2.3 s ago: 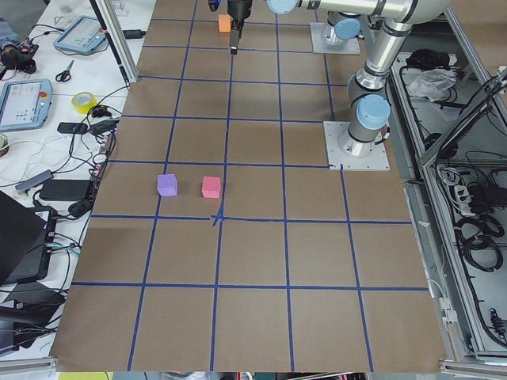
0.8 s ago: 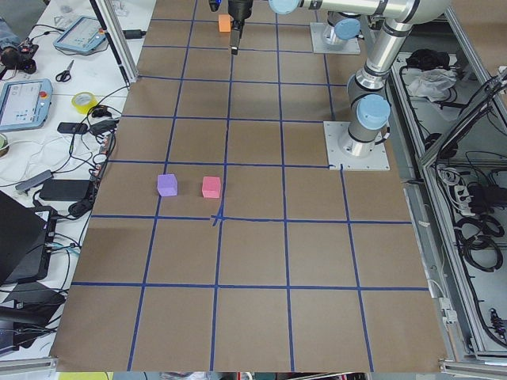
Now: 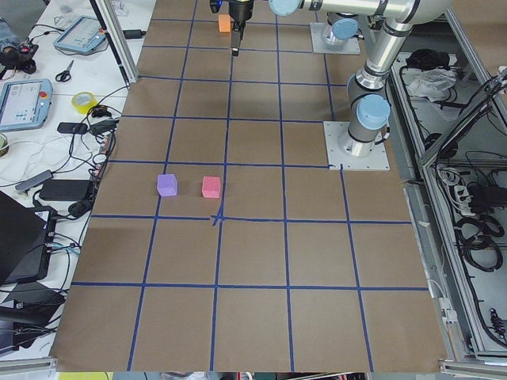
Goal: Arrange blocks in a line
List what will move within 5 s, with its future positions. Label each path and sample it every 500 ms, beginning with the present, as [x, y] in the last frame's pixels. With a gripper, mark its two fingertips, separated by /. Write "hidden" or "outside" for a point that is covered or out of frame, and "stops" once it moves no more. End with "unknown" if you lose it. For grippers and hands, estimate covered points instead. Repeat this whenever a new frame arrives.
orange block: [225, 23] [225, 23] [225, 23] [225, 23] [225, 23] [225, 23] [219, 23] [215, 27] [214, 49] [214, 65] [214, 74]
robot's right gripper: outside outside [224, 13]/[223, 3] [224, 21]/[222, 12] [225, 25]/[223, 16] [225, 28]/[224, 21] [219, 21]/[219, 15] [214, 30]/[215, 23] [214, 52]/[216, 45] [213, 72]/[216, 65] [215, 86]/[218, 79]

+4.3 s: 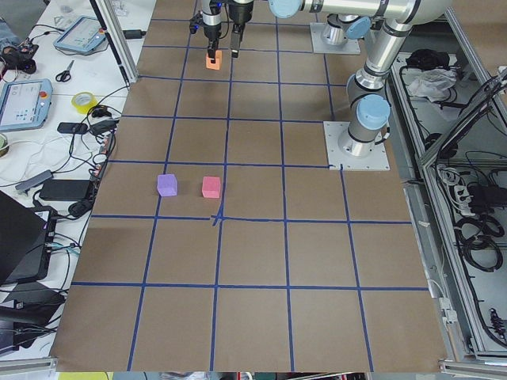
orange block: [214, 60] [214, 70] [215, 79] [215, 84] [215, 83] [215, 83] [215, 83] [215, 83] [215, 83] [215, 83] [211, 85]
robot's left gripper: [235, 58]/[238, 43] [234, 59]/[238, 44] [234, 60]/[238, 45] [234, 59]/[237, 44] [235, 58]/[239, 43] [236, 58]/[239, 43] [234, 58]/[237, 42] [223, 66]/[226, 51] [217, 74]/[221, 61] [216, 83]/[219, 70] [217, 89]/[219, 78]
robot's right gripper: [213, 64]/[216, 57] [214, 81]/[217, 74] [215, 87]/[218, 80] [212, 83]/[217, 72] [206, 52]/[210, 42] [214, 16]/[217, 6] outside outside outside outside outside

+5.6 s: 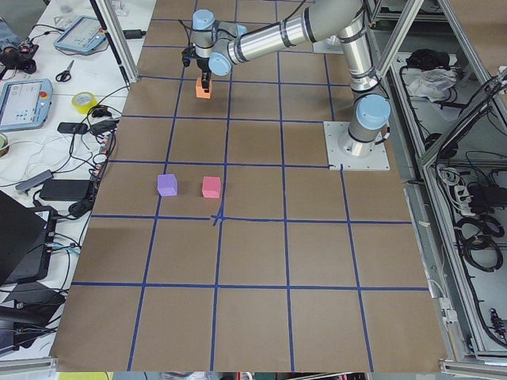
orange block: [204, 88] [197, 111] [191, 134] [188, 152] [184, 169] [185, 181] [189, 185] stops
robot's left gripper: [207, 93]/[208, 85] [197, 114]/[197, 106] [196, 139]/[196, 131] [195, 162]/[196, 153] [188, 176]/[189, 166] [189, 187]/[191, 176] [193, 190]/[195, 179] [194, 191]/[196, 178] [194, 191]/[197, 171] [201, 157]/[205, 137] [205, 102]/[211, 86]

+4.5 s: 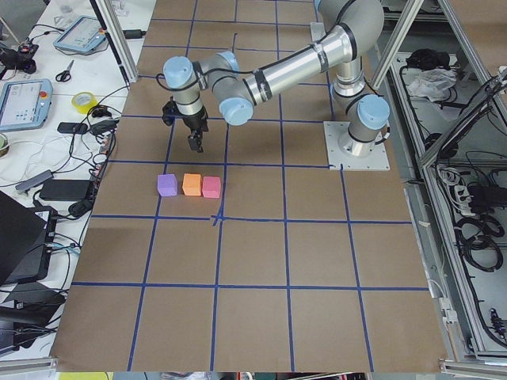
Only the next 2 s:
robot's left gripper: [201, 152]/[205, 133] [206, 99]/[212, 83] [220, 73]/[226, 58] [228, 66]/[233, 51] [232, 64]/[237, 50]

